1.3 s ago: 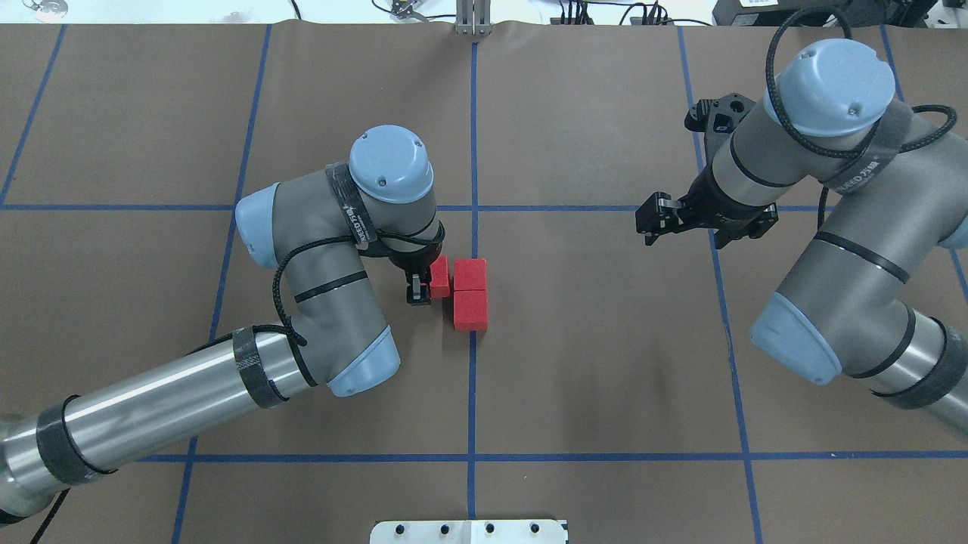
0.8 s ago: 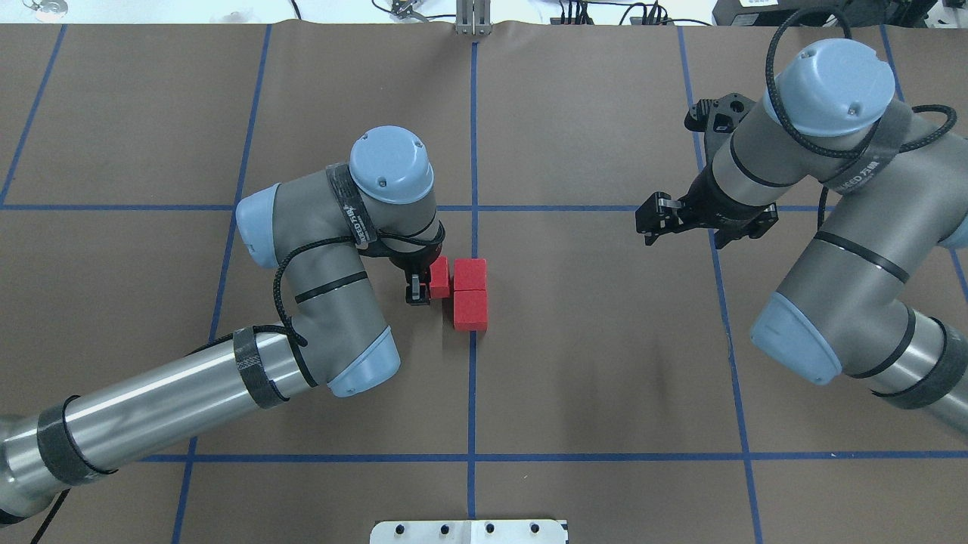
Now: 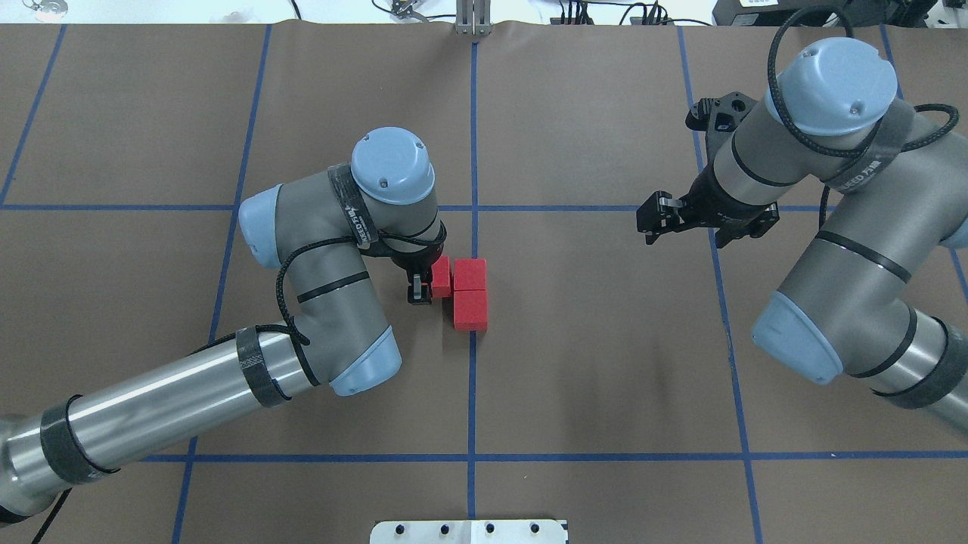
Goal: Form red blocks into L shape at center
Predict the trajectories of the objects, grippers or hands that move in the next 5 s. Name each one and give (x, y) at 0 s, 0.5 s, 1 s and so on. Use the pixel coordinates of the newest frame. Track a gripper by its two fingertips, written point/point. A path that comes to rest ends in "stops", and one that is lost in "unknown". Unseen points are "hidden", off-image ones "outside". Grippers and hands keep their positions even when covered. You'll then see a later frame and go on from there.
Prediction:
robot's left gripper: (426, 294)/(427, 264) (427, 293)/(428, 263) (427, 294)/(428, 264) (428, 294)/(429, 264) (429, 293)/(429, 264) (428, 299)/(428, 255) (431, 300)/(432, 249) (421, 304)/(426, 249) (268, 331)/(304, 275) (61, 269)/(126, 234) outside
robot's right gripper: (651, 239)/(715, 241) (650, 239)/(714, 241) (650, 239)/(714, 241) (650, 239)/(714, 241) (650, 239)/(714, 241) (650, 239)/(714, 241) (650, 239)/(714, 241) (652, 238)/(715, 240) (704, 211)/(769, 214) (855, 181)/(922, 178) outside

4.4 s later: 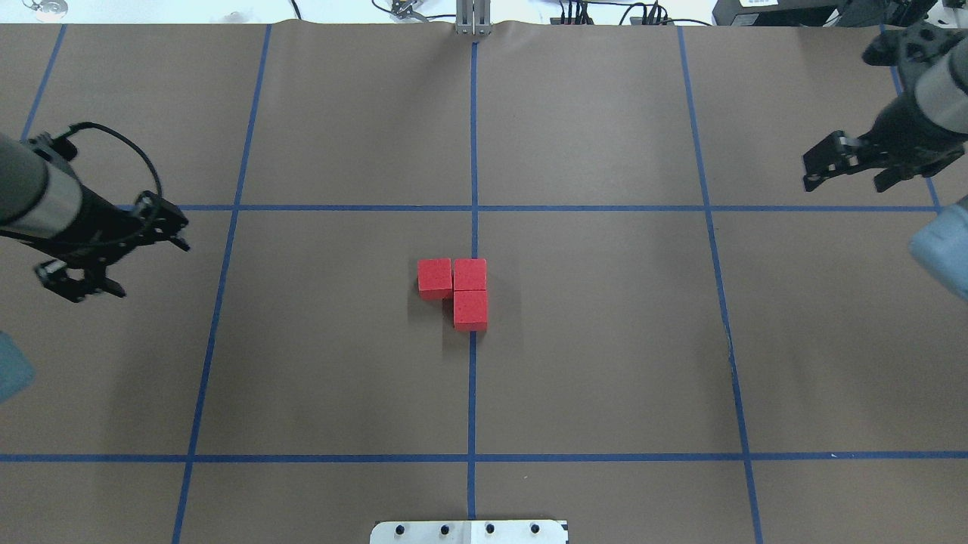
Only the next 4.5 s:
robot's left gripper: (94, 279)/(156, 241) outside outside outside outside outside outside outside stops
robot's right gripper: (830, 183)/(896, 182) outside outside outside outside outside outside outside outside outside

